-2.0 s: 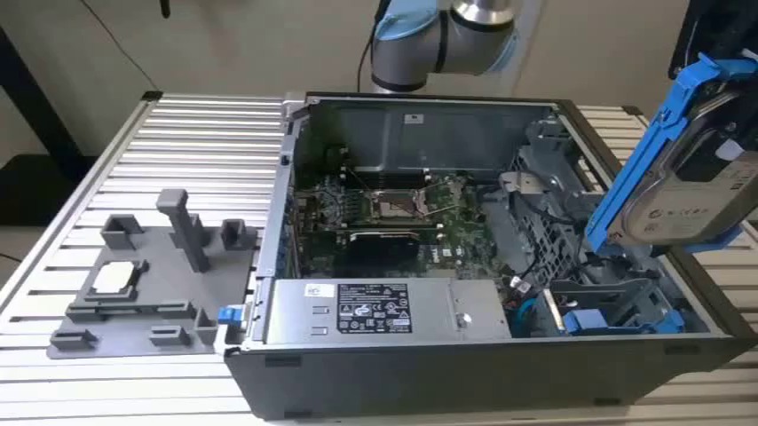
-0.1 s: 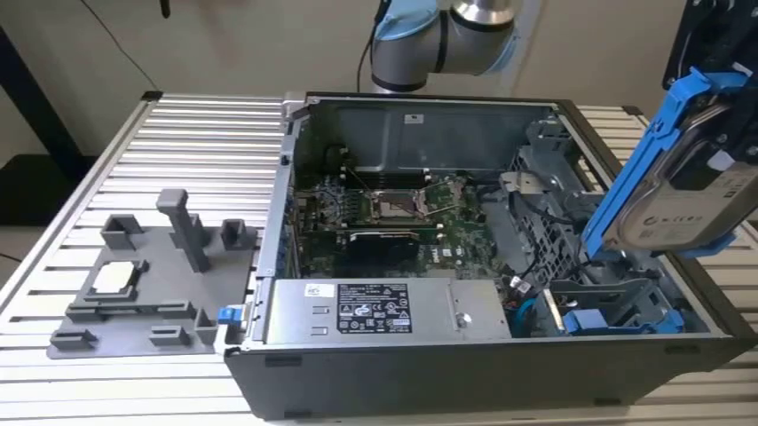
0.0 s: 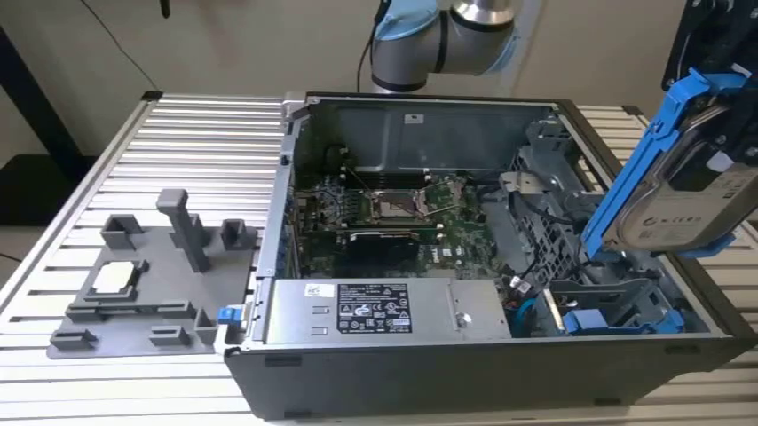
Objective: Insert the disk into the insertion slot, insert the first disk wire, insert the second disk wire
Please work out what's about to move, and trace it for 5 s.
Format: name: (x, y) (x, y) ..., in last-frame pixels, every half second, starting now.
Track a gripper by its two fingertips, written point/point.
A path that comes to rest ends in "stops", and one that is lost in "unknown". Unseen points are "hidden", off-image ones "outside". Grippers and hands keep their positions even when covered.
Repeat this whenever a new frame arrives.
hard disk in blue caddy: (699, 170) (696, 173) (693, 176) (692, 178) (689, 180) (689, 183) (691, 186) (693, 190) stops
gripper: (662, 166)/(681, 188) (660, 169)/(679, 191) (657, 172)/(676, 193) (655, 173)/(674, 195) (655, 174)/(673, 196) (651, 177)/(670, 199) (655, 182)/(673, 204) stops

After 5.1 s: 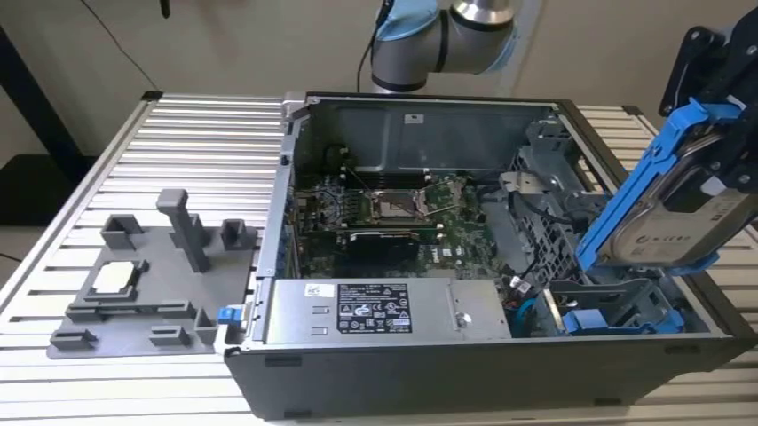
hard disk in blue caddy: (693, 194) (691, 197) (688, 200) (682, 208) (675, 215) (669, 220) (664, 227) (660, 233) (656, 239) (653, 244) (649, 248)
gripper: (657, 187)/(675, 209) (655, 190)/(673, 211) (653, 193)/(670, 214) (648, 199)/(665, 221) (642, 207)/(659, 228) (635, 211)/(652, 233) (632, 218)/(647, 240) (629, 226)/(644, 247) (624, 232)/(639, 254) (622, 237)/(636, 258) (620, 240)/(634, 262)

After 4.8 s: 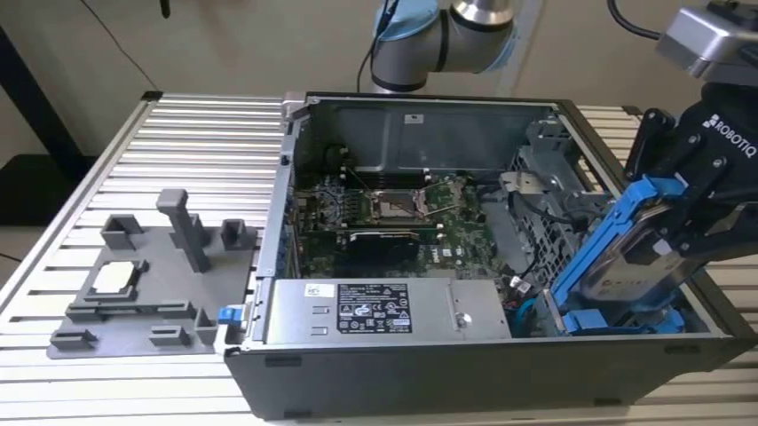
hard disk in blue caddy: (650, 246) (647, 251) (642, 257) (636, 263) (630, 268) (627, 271) (620, 281) (604, 307) (600, 312) stops
gripper: (621, 239)/(635, 260) (618, 244)/(632, 265) (613, 250)/(626, 271) (608, 256)/(621, 278) (602, 262)/(614, 283) (599, 265)/(611, 286) (599, 265)/(611, 286) (597, 261)/(614, 291) (601, 254)/(622, 288) (612, 240)/(635, 274) (622, 234)/(644, 269)

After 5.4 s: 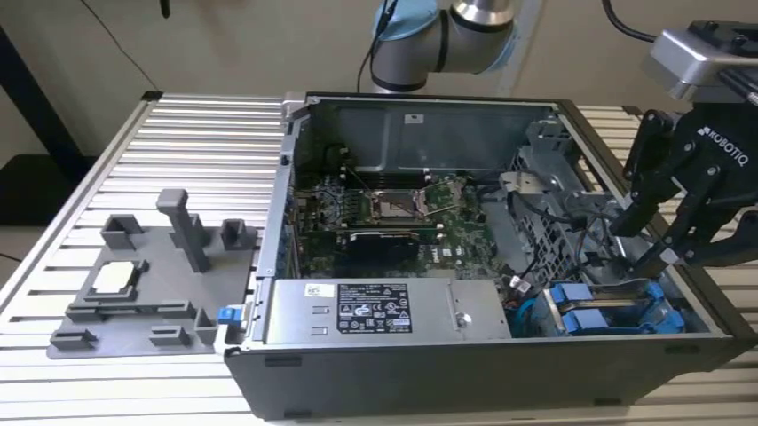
gripper: (622, 235)/(645, 270) (623, 235)/(646, 270) (625, 235)/(648, 270) (629, 236)/(653, 271) (634, 236)/(658, 271) (641, 236)/(665, 271) (647, 236)/(672, 271) (652, 236)/(677, 271) (652, 237)/(678, 271) (655, 237)/(680, 271) (660, 237)/(687, 271)

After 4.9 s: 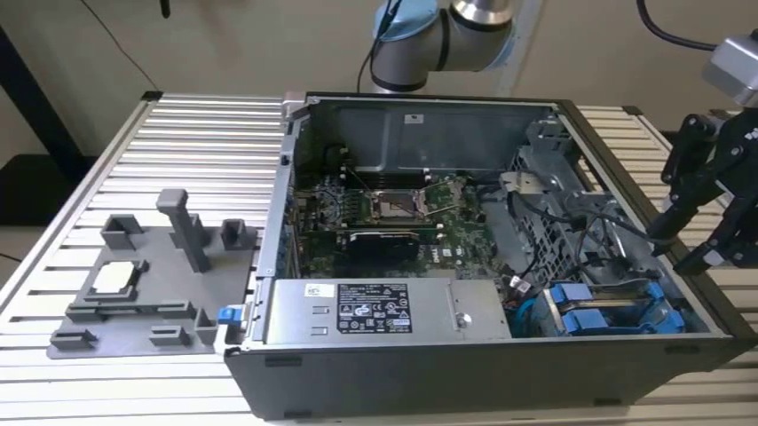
gripper: (659, 237)/(685, 271) (665, 237)/(692, 271) (665, 239)/(691, 273) (661, 238)/(687, 271) (657, 234)/(682, 267) (655, 232)/(680, 263) (653, 230)/(677, 261) (651, 229)/(675, 260) (651, 229)/(675, 260) (649, 229)/(672, 260) (640, 228)/(663, 258)

